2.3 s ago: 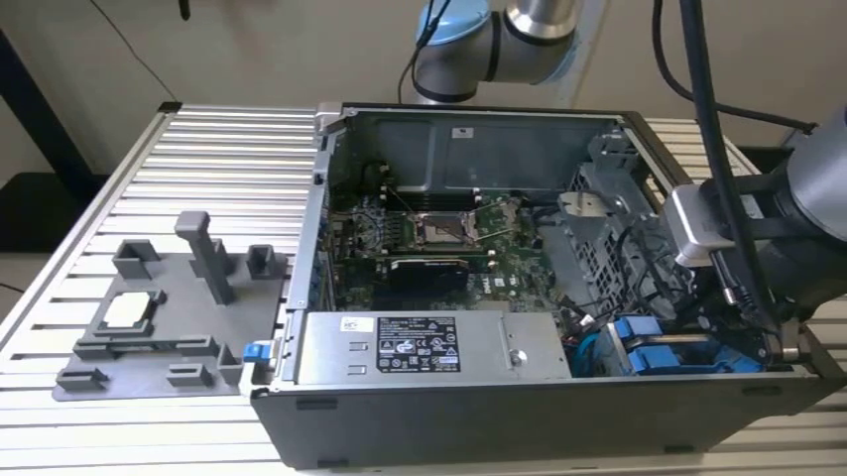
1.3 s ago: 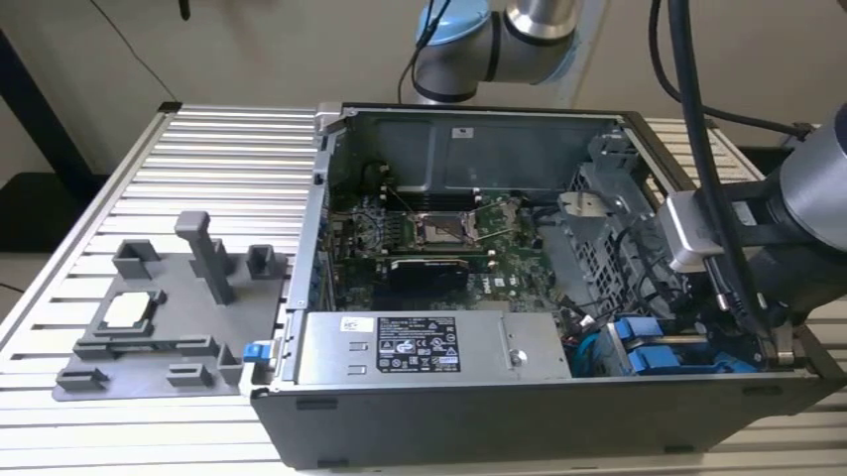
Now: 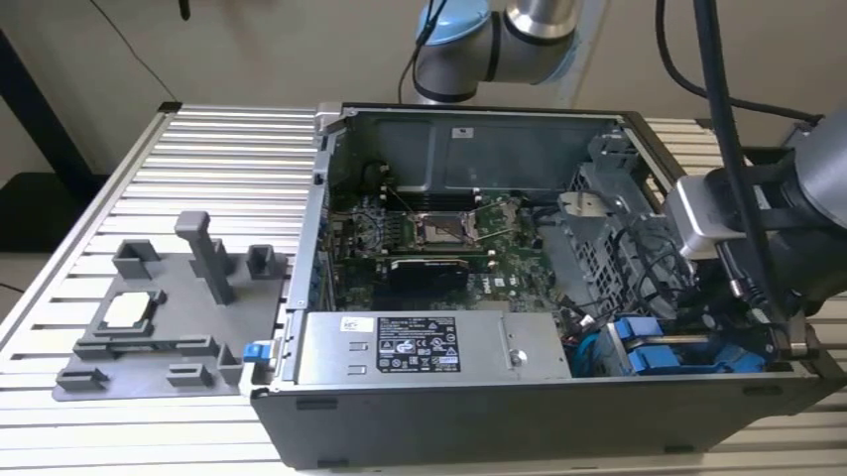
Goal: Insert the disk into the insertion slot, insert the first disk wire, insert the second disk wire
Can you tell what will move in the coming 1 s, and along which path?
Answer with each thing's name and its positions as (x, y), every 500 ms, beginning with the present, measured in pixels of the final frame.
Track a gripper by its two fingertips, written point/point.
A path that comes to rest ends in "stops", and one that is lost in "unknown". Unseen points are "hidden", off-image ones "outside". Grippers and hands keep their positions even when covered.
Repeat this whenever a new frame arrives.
gripper: (692, 302)/(698, 317) (705, 287)/(711, 303) (719, 271)/(726, 287)

